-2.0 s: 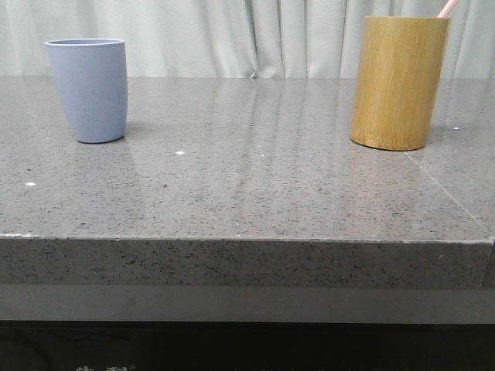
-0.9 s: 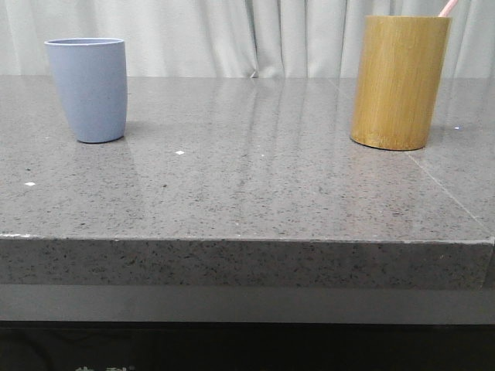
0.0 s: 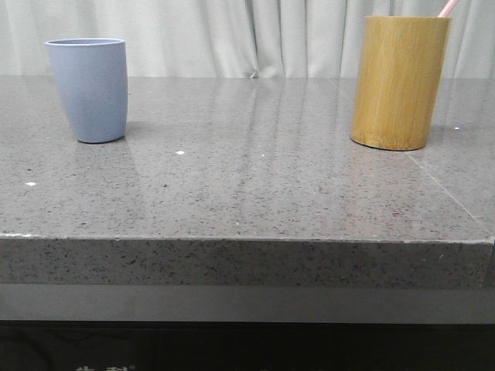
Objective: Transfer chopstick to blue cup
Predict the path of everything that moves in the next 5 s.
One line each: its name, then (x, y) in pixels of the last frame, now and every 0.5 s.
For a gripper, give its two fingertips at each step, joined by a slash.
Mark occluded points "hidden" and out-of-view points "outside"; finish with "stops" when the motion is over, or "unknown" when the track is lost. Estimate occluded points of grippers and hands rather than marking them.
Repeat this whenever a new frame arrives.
blue cup: (90, 90) (90, 90) (90, 90) (90, 90) (89, 90) (108, 87) (212, 73) (270, 78) (270, 92) stops
black gripper: outside outside outside outside (31, 53)/(82, 54) (66, 57)/(79, 55) (172, 44)/(184, 42) (232, 50)/(243, 48) (233, 63)/(244, 61) outside outside

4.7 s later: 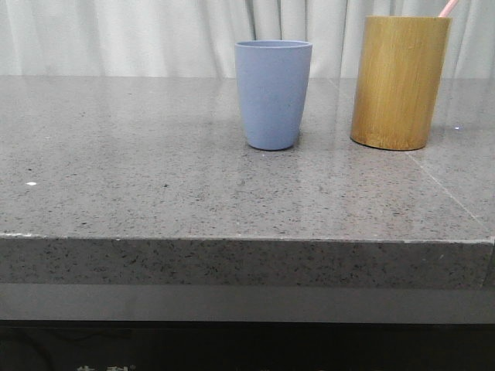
pink chopstick: (427, 40) (427, 40) (427, 40) (424, 31) (421, 20) hidden hidden (279, 17) (273, 45) stops

